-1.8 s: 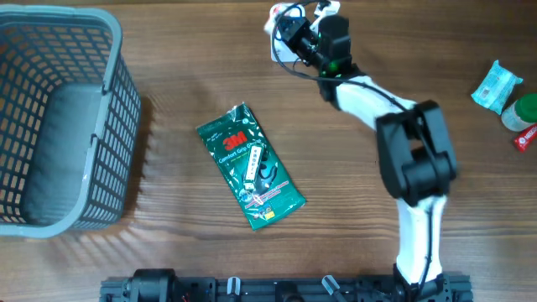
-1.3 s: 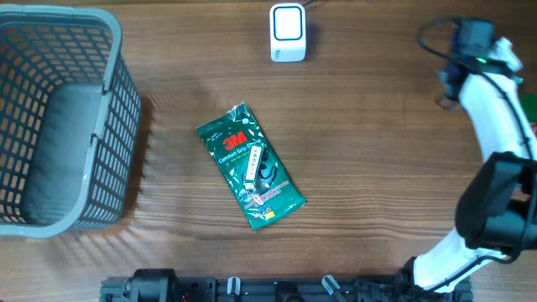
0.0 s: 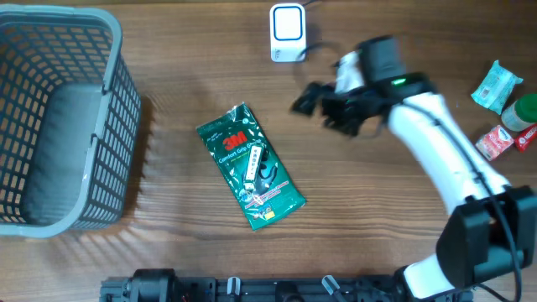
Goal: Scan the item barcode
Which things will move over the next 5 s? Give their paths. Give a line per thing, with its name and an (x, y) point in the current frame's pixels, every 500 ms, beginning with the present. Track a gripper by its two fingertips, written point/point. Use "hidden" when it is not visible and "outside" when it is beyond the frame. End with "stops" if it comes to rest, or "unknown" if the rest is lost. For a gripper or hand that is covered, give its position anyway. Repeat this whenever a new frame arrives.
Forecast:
slim green and white pack: (253, 167) (253, 167) (253, 167) hidden hidden hidden hidden (337, 81) (291, 66) (271, 36) (272, 31)
green 3M glove packet: (251, 166) (251, 166) (251, 166) (256, 169) (261, 172) stops
robot's right gripper: (291, 111)/(322, 124) (240, 166)/(278, 164) (239, 170)/(267, 170) (246, 168)/(262, 171) (264, 175)/(274, 176) (269, 177)/(282, 173) (314, 147)/(321, 144) (346, 83)/(349, 79) (276, 86)/(281, 82) (267, 26)/(269, 26) (273, 30)/(277, 34)

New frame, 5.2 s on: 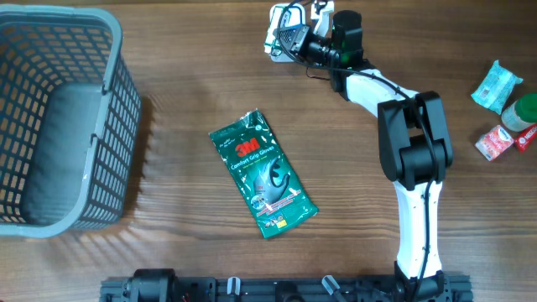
slim green and white pack: (274, 31) (357, 60) (467, 96) stops
green 3M glove packet: (263, 174) (263, 174) (263, 174) (263, 174) (263, 174) (253, 175) (346, 131) (324, 128) (316, 145) (316, 145) (320, 138)
robot's right gripper: (275, 33)/(278, 35) (354, 60)/(357, 63) (449, 68)/(473, 96) (275, 151)/(307, 139) (281, 183)/(309, 175) (282, 205)/(284, 205) (372, 152)/(373, 152) (318, 166)/(319, 166) (262, 217)/(290, 196) (312, 144)/(348, 137) (314, 139)/(331, 132)

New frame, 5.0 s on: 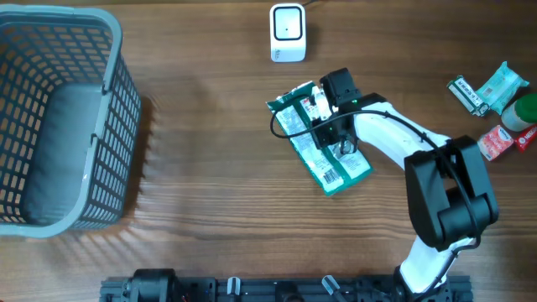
green 3M glove packet: (320, 138) (315, 143) (347, 109) (382, 95) (395, 9) (359, 9) (306, 22) (254, 36) (370, 73) (454, 72) hidden
robot's right gripper: (314, 139)/(331, 132) (319, 140)/(320, 140) (357, 104)/(358, 105) (392, 105)/(393, 105) outside outside (261, 7)/(261, 7) (239, 53)/(240, 52) (365, 72)/(366, 72) (455, 75)/(456, 76) outside

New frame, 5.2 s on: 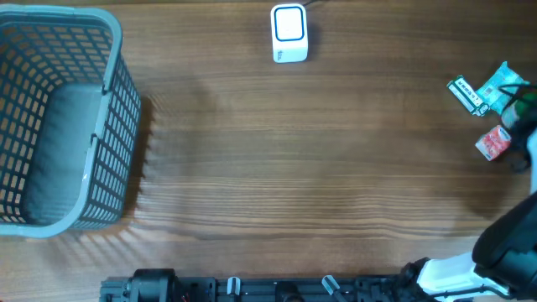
robot's left gripper: outside outside outside outside outside outside outside outside outside (94, 177)/(152, 174) (137, 162)/(180, 157)
robot's right gripper: outside outside (439, 3)/(475, 20) (313, 49)/(354, 44) (353, 41)/(408, 27) (409, 117)/(472, 103) (377, 157)/(421, 151) stops

